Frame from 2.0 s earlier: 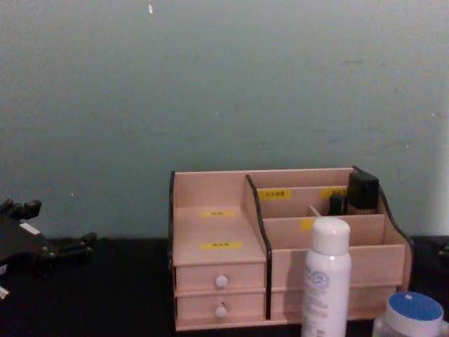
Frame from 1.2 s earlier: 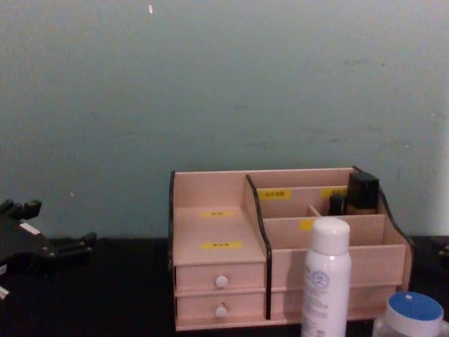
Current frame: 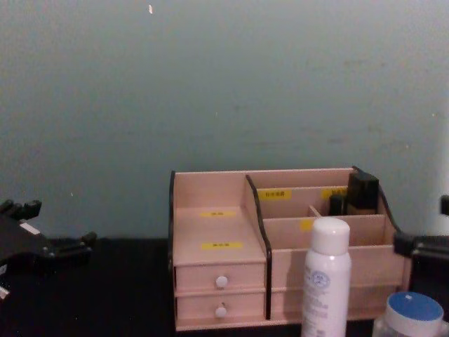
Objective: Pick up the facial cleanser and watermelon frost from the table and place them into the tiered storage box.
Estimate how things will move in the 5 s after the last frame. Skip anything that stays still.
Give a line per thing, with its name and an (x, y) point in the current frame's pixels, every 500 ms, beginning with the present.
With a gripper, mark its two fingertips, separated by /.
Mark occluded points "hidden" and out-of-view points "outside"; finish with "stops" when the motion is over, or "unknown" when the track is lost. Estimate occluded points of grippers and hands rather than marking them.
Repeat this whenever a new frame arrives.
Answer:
white spray bottle: (326, 291) (326, 291) (326, 291) (326, 291) (326, 291) (326, 291) (327, 291) (327, 290) (328, 281) (329, 270) (328, 235)
right gripper: (397, 243)/(443, 205) (354, 278)/(395, 238) (332, 295)/(371, 258) (320, 294)/(357, 260) (310, 292)/(347, 262) (305, 291)/(342, 264) (306, 288)/(338, 266) (309, 286)/(333, 268) (311, 277)/(335, 260) (312, 267)/(338, 249) (312, 232)/(337, 216)

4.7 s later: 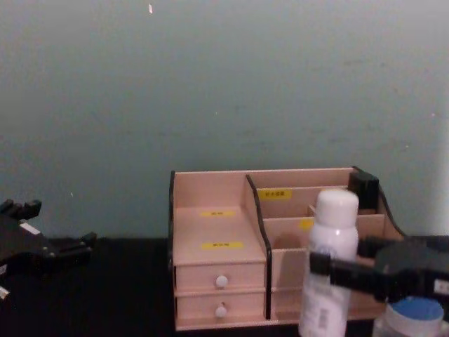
white spray bottle: (330, 265) (328, 214) (326, 164) (317, 159) (308, 155) (302, 163) (298, 173) (297, 183) (297, 188) (297, 187) (297, 196)
right gripper: (313, 263)/(339, 245) (311, 211)/(336, 197) (309, 158)/(333, 150) (301, 154)/(324, 146) (293, 150)/(315, 143) (287, 157)/(310, 150) (282, 168)/(306, 160) (281, 179)/(304, 170) (281, 184)/(304, 175) (281, 183)/(304, 175) (276, 184)/(309, 171)

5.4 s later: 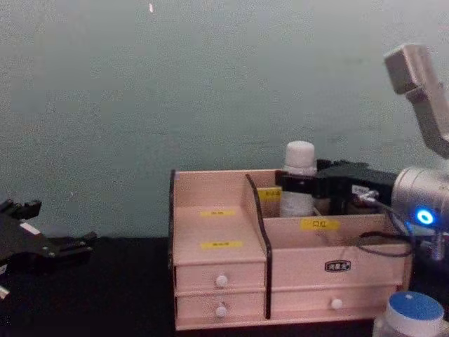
right gripper: (278, 178)/(312, 166) (324, 164)/(364, 150) (391, 209)/(428, 189) (412, 280)/(448, 253) (405, 298)/(441, 269) (399, 317)/(435, 286) (396, 326)/(431, 295) (396, 330)/(430, 298) (397, 329)/(428, 300) (398, 328)/(425, 302) (397, 325)/(421, 302)

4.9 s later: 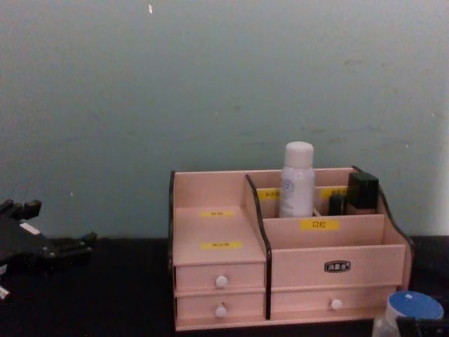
cream jar with blue lid: (410, 333) (396, 324) (333, 276) (278, 237) (245, 216) (225, 205) (216, 206) (217, 213) (218, 215) stops
right gripper: (399, 326)/(423, 303) (389, 319)/(412, 296) (328, 272)/(354, 247) (272, 233)/(297, 210) (236, 211)/(261, 189) (214, 199)/(239, 180) (204, 199)/(229, 182) (205, 207)/(229, 189) (205, 209)/(230, 192) (204, 209)/(231, 191) (201, 210)/(238, 190)

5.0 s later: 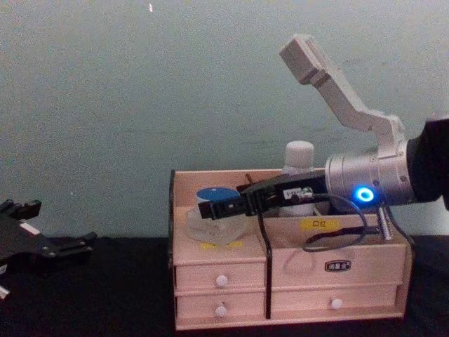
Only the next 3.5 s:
right gripper: (201, 210)/(238, 190) (227, 184)/(262, 165) (335, 206)/(365, 187) outside outside outside outside outside

